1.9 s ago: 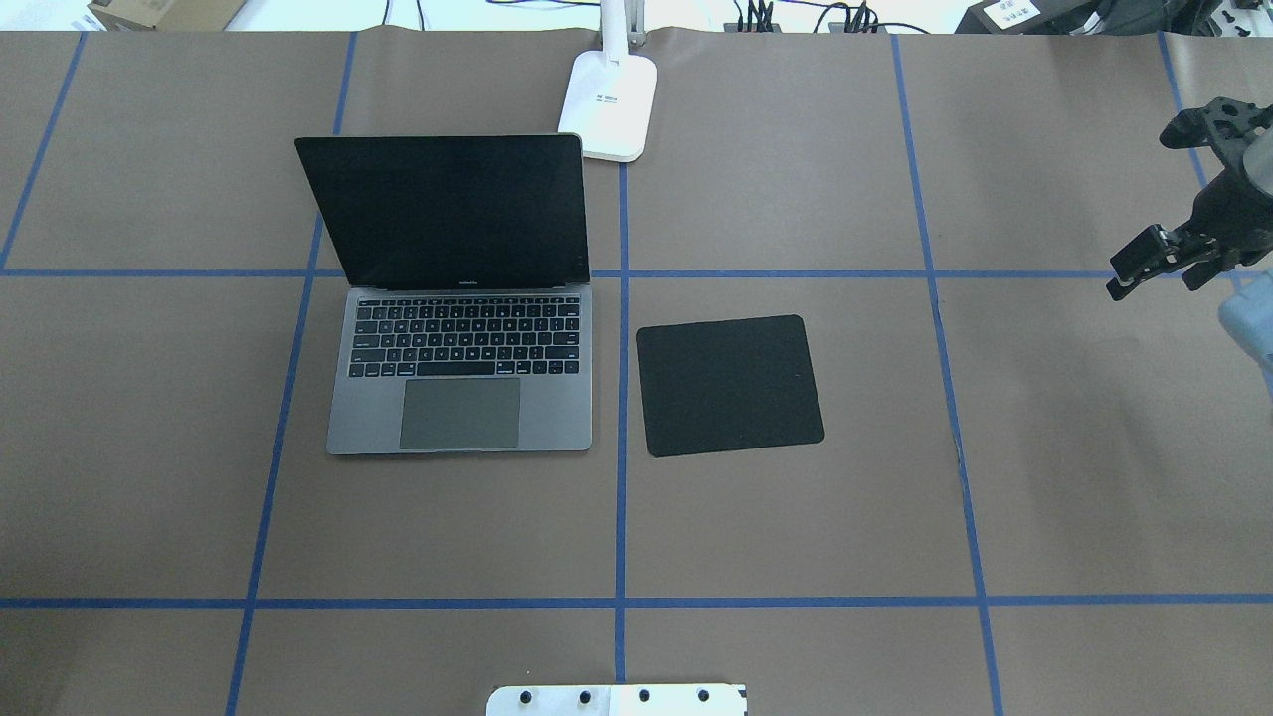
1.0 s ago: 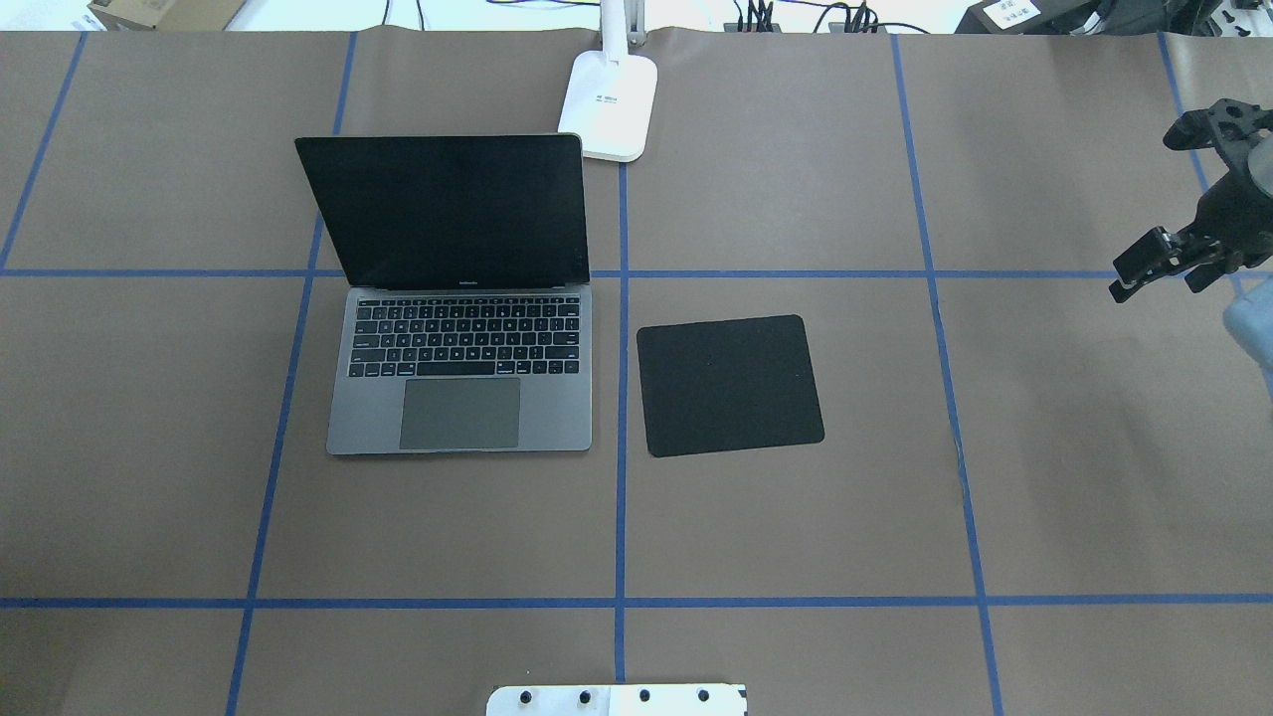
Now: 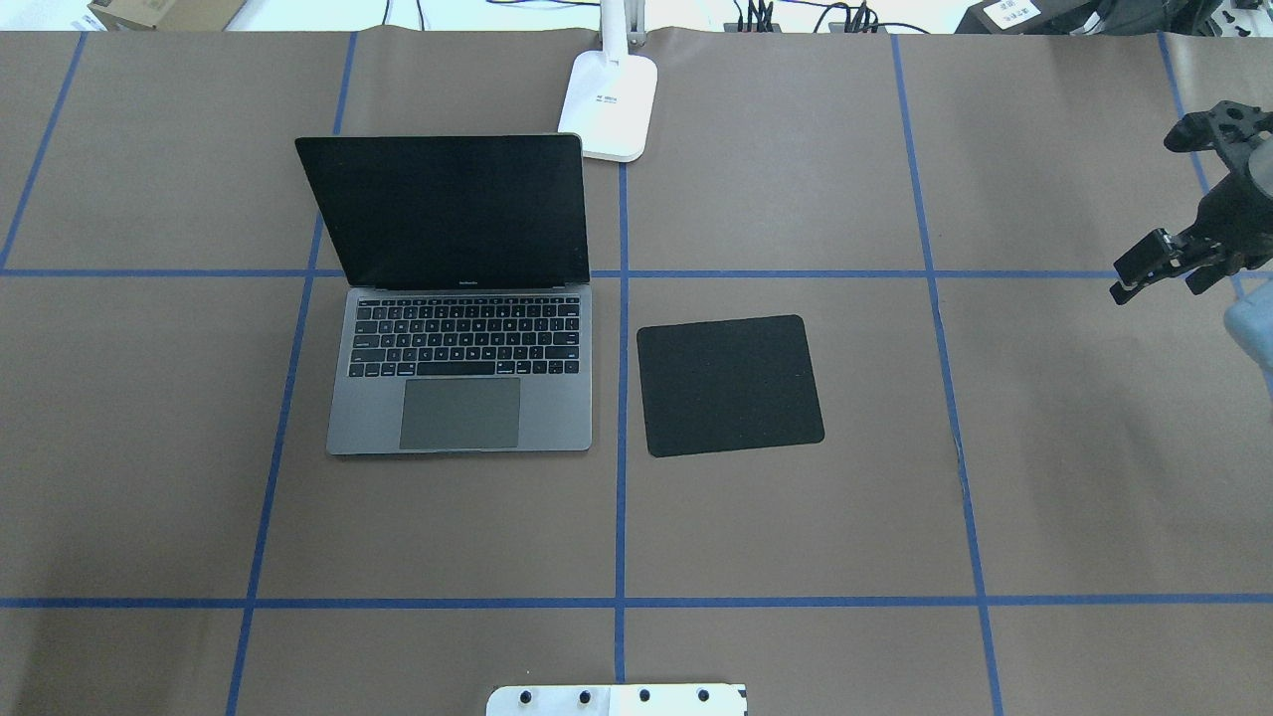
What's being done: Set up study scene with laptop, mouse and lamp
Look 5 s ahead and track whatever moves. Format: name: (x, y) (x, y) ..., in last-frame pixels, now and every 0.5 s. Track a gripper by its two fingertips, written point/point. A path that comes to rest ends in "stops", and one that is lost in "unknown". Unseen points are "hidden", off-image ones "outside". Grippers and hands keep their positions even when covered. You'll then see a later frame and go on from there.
white computer mouse: hidden hidden hidden (331, 681) (515, 568) (621, 477) (676, 419) (689, 403) (703, 387) (705, 378) (701, 375)
robot's left gripper: outside outside outside (317, 692)/(376, 663) (486, 574)/(544, 546) (592, 484)/(645, 462) (661, 412)/(711, 400) (678, 391)/(726, 386) (681, 388)/(729, 385) (682, 383)/(729, 380) (673, 382)/(740, 378)
robot's right gripper: (1118, 298)/(1189, 288) (1117, 299)/(1188, 290) (1118, 301)/(1189, 292) (1120, 303)/(1191, 295) (1146, 302)/(1219, 296) (1168, 297)/(1242, 292) stops

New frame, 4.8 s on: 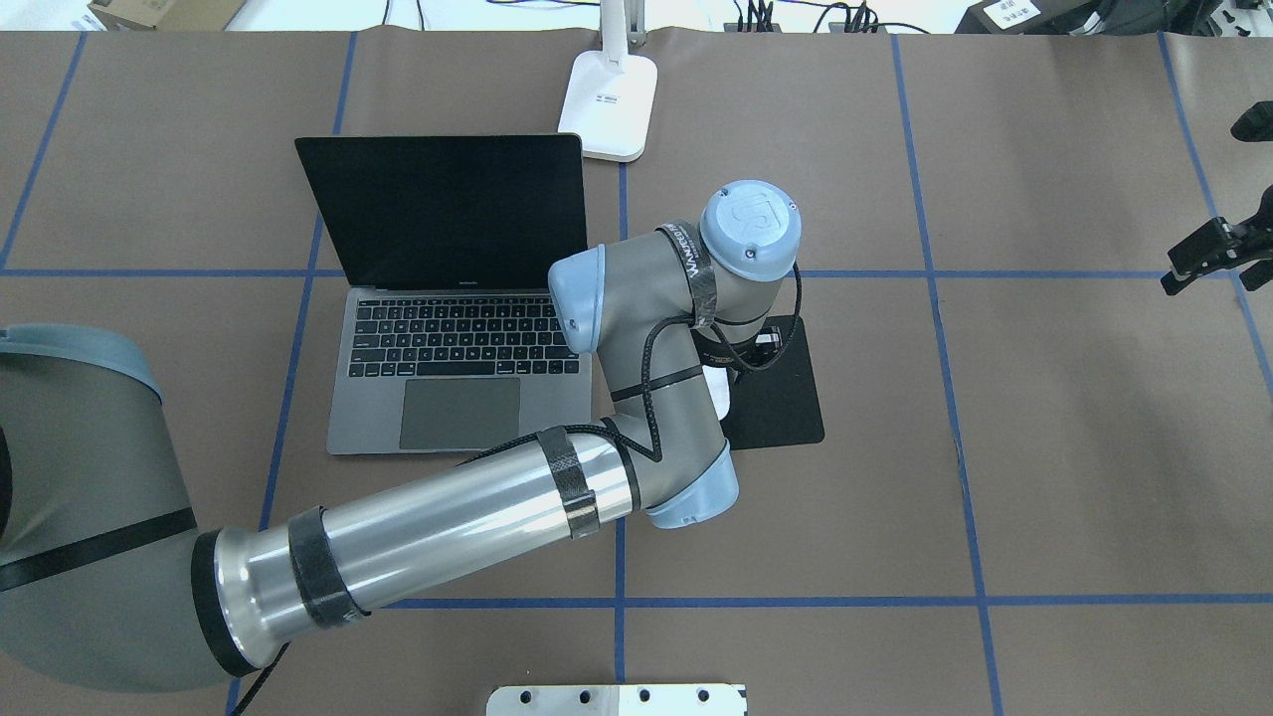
robot's left gripper: (677, 382)/(731, 378) (680, 379)/(752, 373) (616, 354)/(694, 345) (365, 361)/(450, 362) (68, 261)/(160, 272) outside outside outside stops
robot's right gripper: (1170, 288)/(1244, 284) (1171, 286)/(1246, 282) (1195, 273)/(1271, 272) (1233, 255)/outside (1258, 258)/outside outside outside outside outside outside outside

